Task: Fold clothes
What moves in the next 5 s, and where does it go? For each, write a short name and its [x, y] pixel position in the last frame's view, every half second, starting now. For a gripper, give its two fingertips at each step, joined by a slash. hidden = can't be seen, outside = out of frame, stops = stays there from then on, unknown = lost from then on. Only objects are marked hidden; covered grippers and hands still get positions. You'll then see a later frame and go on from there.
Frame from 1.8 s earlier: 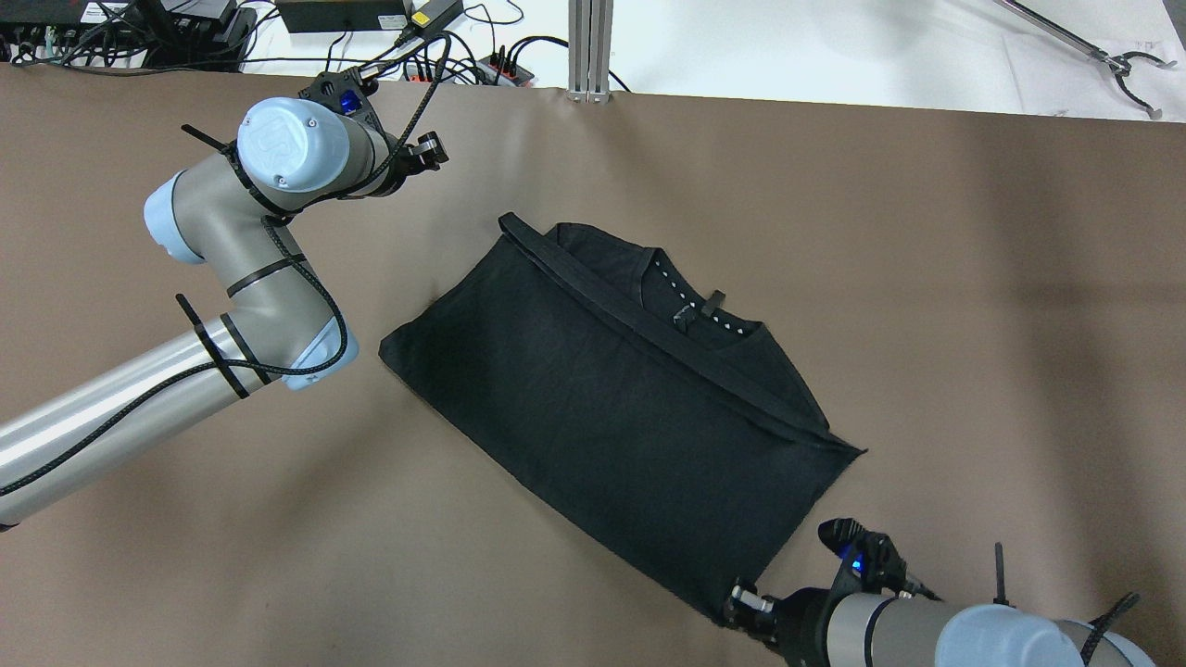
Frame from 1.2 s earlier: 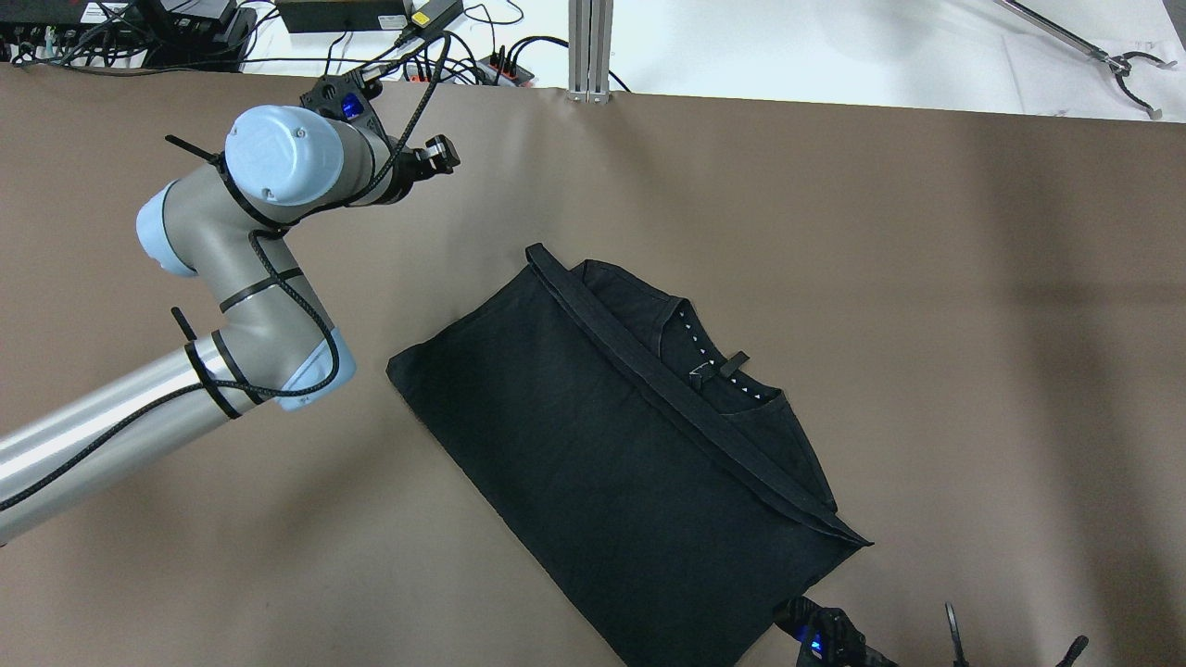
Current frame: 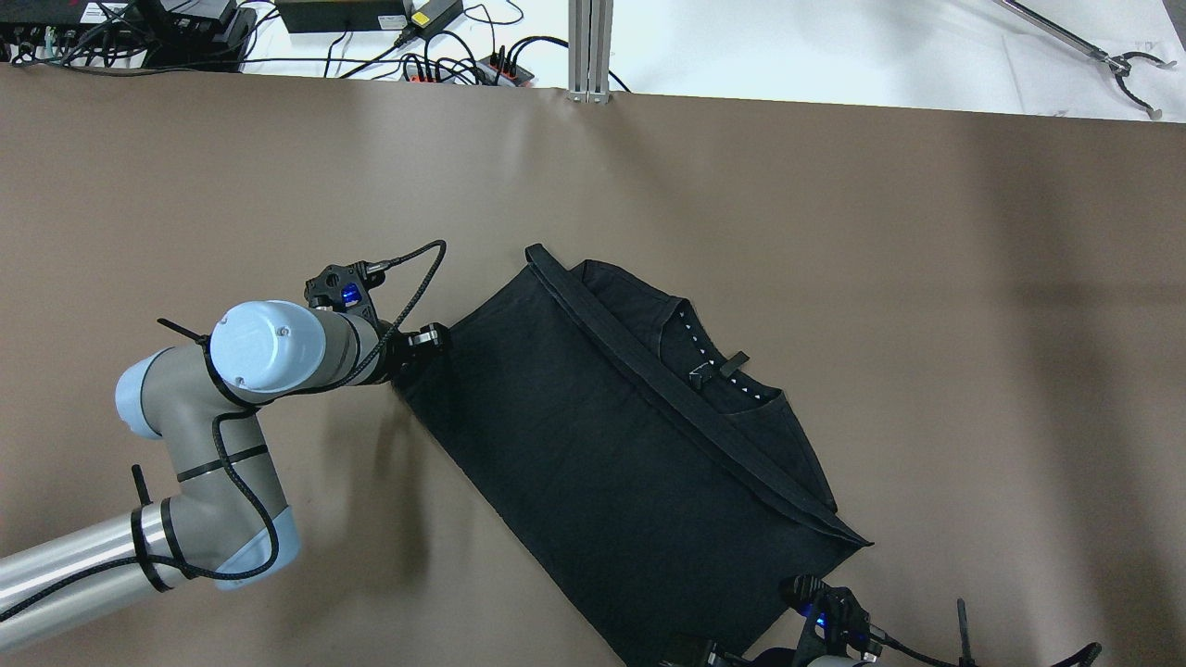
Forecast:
black T-shirt: [636, 450] [636, 450] [636, 450] [636, 450] [625, 442] [599, 423] [601, 393] [606, 378] stops
robot's left gripper: [402, 361]/[444, 347] [389, 348]/[430, 333] [379, 352]/[420, 337] [387, 368]/[427, 354] [406, 362]/[415, 359] [407, 289]/[409, 288] [525, 174]/[527, 173] [519, 166]/[541, 159] [446, 196]/[499, 178] [412, 198]/[465, 180] [406, 197]/[459, 179]
robot's right gripper: [666, 655]/outside [668, 648]/outside [668, 648]/outside [671, 646]/outside [674, 629]/[734, 665] [674, 626]/[734, 664] [676, 606]/[735, 644] [676, 579]/[734, 614] [628, 566]/[702, 573] [661, 544]/[729, 518] [667, 537]/[731, 510]

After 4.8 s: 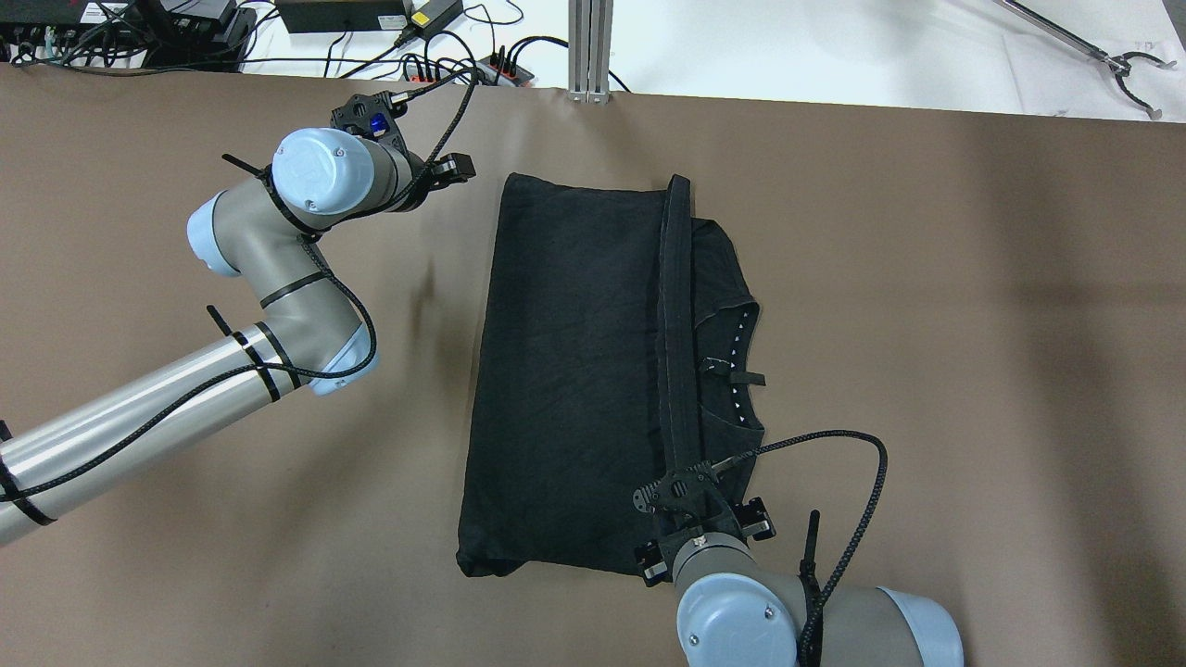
robot's left gripper: [409, 195]/[463, 176] [405, 202]/[458, 183] [400, 207]/[454, 189] [398, 209]/[451, 190] [398, 210]/[451, 191] [398, 209]/[451, 191] [392, 213]/[446, 195] [392, 214]/[445, 196] [393, 215]/[446, 196] [392, 216]/[446, 198] [382, 221]/[436, 203]
robot's right gripper: [664, 536]/[730, 509] [671, 546]/[734, 519] [696, 537]/[758, 508] [784, 534]/[849, 504] [716, 495]/[783, 472] [678, 440]/[741, 420] [675, 439]/[737, 419] [705, 451]/[765, 425] [786, 436]/[845, 402] [698, 392]/[759, 367] [672, 384]/[732, 365]

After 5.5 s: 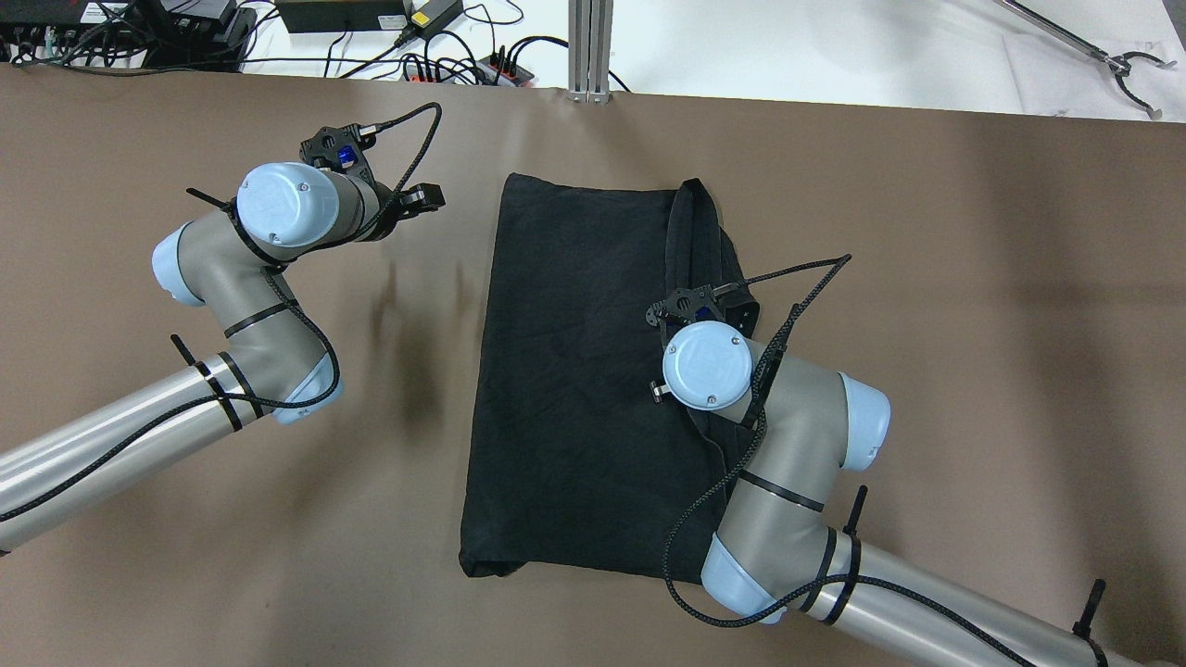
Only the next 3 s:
robot's right gripper: [680, 389]/[739, 369] [736, 376]/[791, 346] [771, 364]/[824, 330] [689, 318]/[747, 294] [668, 303]/[724, 283] [777, 279]/[829, 251] [795, 260]/[852, 237]

